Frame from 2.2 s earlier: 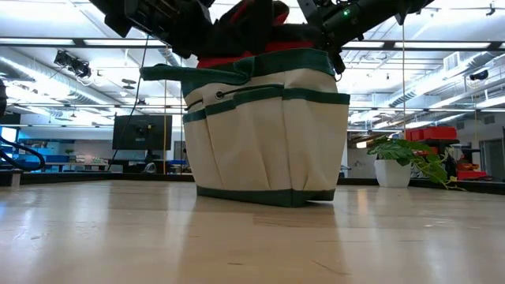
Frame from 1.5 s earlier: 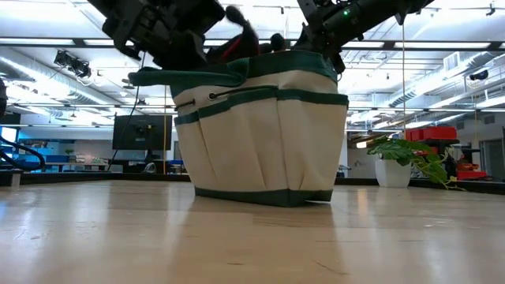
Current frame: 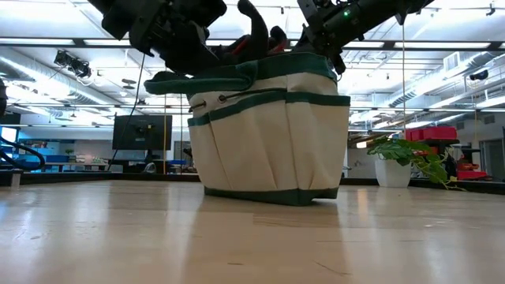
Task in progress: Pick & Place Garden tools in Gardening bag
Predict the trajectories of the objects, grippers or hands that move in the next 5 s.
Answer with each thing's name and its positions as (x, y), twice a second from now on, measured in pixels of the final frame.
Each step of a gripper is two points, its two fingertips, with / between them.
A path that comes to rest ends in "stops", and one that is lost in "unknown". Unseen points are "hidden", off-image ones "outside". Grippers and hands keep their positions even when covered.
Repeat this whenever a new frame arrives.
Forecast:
red and black gardening gloves: (249, 70) (251, 72) (252, 73) (254, 78) (255, 85) (257, 92) (261, 95) stops
robot's left gripper: (246, 86)/(235, 81) (247, 86)/(235, 82) (246, 73)/(233, 67) (252, 53)/(237, 36) (249, 94)/(236, 81) (257, 102)/(250, 94) (259, 86)/(253, 77) (243, 61)/(237, 52) (200, 33)/(194, 22) (163, 46)/(155, 35) (139, 66)/(130, 56)
robot's right gripper: (284, 62)/(286, 65) (284, 62)/(286, 65) (284, 63)/(286, 65) (283, 62)/(286, 65) (284, 63)/(286, 65) (284, 62)/(286, 65) (284, 63)/(286, 66) (283, 61)/(285, 63) (280, 39)/(281, 42) (318, 42)/(318, 46) (356, 59)/(355, 62)

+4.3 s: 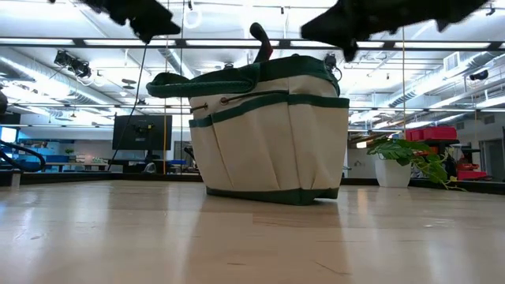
robot's left gripper: (180, 29)/(171, 16) (145, 56)/(137, 45) (135, 78)/(126, 69) (140, 84)/(132, 73) (140, 84)/(132, 73) (140, 84)/(132, 72) (139, 74)/(130, 62) stops
robot's right gripper: (298, 30)/(298, 34) (344, 48)/(344, 52) (359, 76)/(359, 79) (359, 77)/(359, 80) (379, 44)/(378, 49) (410, 4)/(407, 10) outside/(415, 3) (410, 31)/(406, 36) (403, 67)/(399, 70) stops

